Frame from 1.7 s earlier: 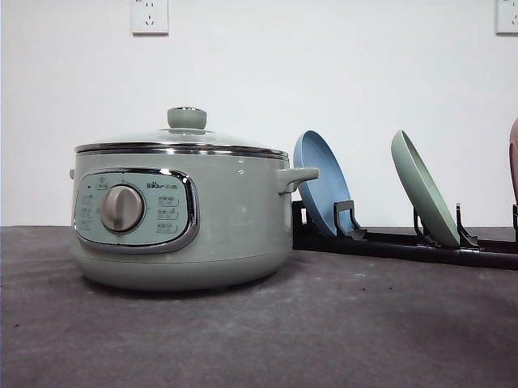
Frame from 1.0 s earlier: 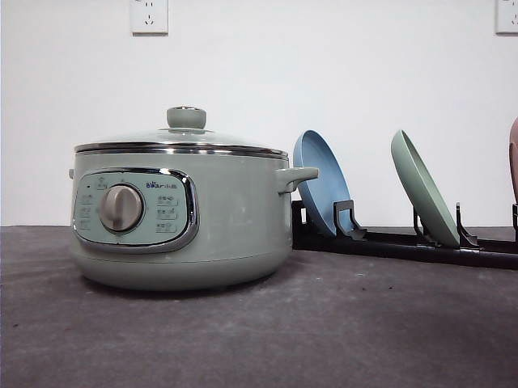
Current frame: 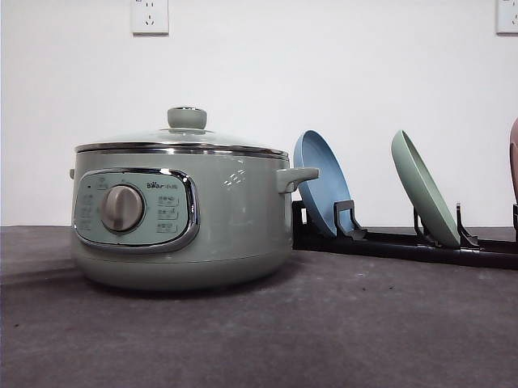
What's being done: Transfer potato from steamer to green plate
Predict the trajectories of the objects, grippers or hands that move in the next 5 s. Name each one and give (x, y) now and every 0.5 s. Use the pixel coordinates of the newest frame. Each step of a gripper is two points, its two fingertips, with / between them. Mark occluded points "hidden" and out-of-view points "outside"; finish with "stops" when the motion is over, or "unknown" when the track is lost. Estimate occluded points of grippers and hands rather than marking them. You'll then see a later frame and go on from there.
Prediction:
green plate: (426, 189) (426, 189) (426, 189) (426, 189) (426, 189) (426, 189) (426, 189) (426, 189) (423, 168) (419, 134) (447, 36)
right gripper: outside outside outside outside (381, 64)/(448, 100) (376, 83)/(438, 113) (371, 112)/(424, 135) (381, 127)/(411, 139) (387, 113)/(405, 117) (392, 79)/(403, 78) outside

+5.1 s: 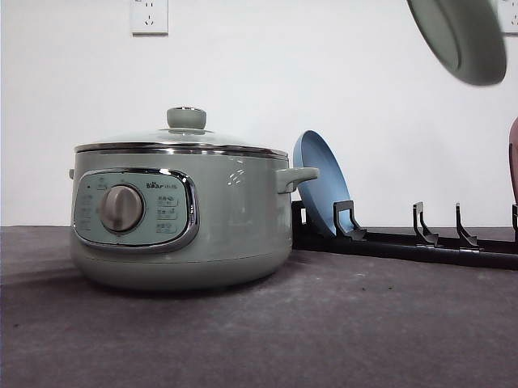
green plate: (456, 18) (480, 43) (481, 118) (451, 240) (436, 299) (431, 322) stops
left gripper: outside outside outside outside outside outside outside outside (73, 5)/(121, 0) (101, 41)/(153, 34) (148, 100)/(205, 91)
right gripper: outside outside outside (399, 227)/(408, 216) (367, 303)/(381, 287) (355, 324)/(377, 296) (346, 172)/(403, 172) (404, 37)/(467, 79) outside outside outside

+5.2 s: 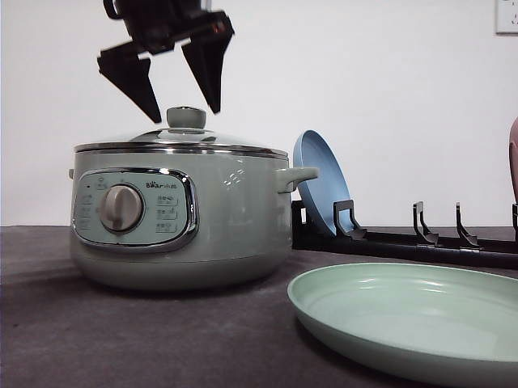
glass steamer lid: (183, 137) (183, 137) (183, 137) (176, 105) (145, 83) (56, 67) (10, 70) stops
left gripper: (159, 123)/(217, 113) (165, 131)/(212, 131) (172, 125)/(206, 126) (164, 85)/(200, 87) (135, 60)/(171, 62) (50, 44)/(82, 47) (2, 47)/(33, 51) stops
right gripper: outside outside outside outside outside outside outside outside (174, 127)/(217, 140) (178, 179)/(214, 183) (179, 195)/(211, 196)

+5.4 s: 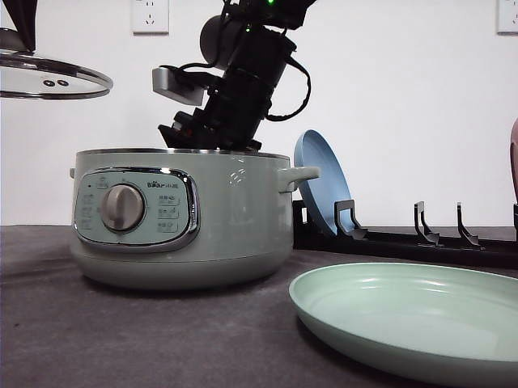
glass steamer lid: (10, 70) (9, 71) (9, 71) (8, 72) (8, 72) (8, 72) (8, 72) (12, 72) (24, 70) (59, 68) (121, 62)
orange-brown potato: hidden hidden (221, 77) hidden (447, 281) (438, 290) (429, 295) stops
left gripper: (2, 48)/(32, 52) (1, 48)/(32, 52) (0, 49)/(31, 53) (0, 49)/(30, 53) (0, 49)/(30, 53) (0, 49)/(30, 53) (0, 49)/(30, 53) (2, 48)/(36, 53) (12, 47)/(50, 52) (44, 42)/(85, 46) (105, 34)/(146, 35)
right gripper: (179, 207)/(210, 206) (190, 124)/(223, 124) (197, 71)/(232, 71) outside (394, 274)/(461, 265) (387, 283)/(451, 274) (383, 280)/(449, 278) outside outside outside outside

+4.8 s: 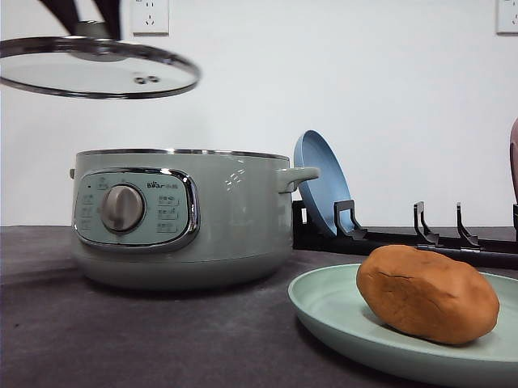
glass steamer lid: (93, 65) (153, 61) (170, 81) (178, 107) (183, 129) (177, 131) (182, 134) stops
left gripper: (78, 38)/(117, 40) (136, 31)/(179, 31) (155, 55)/(197, 55) (165, 86)/(204, 87) (173, 112)/(210, 114) (167, 114)/(204, 116) (172, 123)/(208, 124) (173, 123)/(209, 124) (173, 124)/(209, 125) (171, 127)/(210, 126) (155, 83)/(199, 77)

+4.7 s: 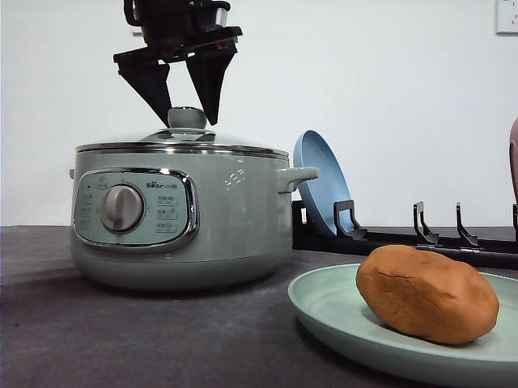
left gripper: (170, 128)/(214, 125) (142, 44)/(187, 35) outside outside outside outside outside outside outside outside outside

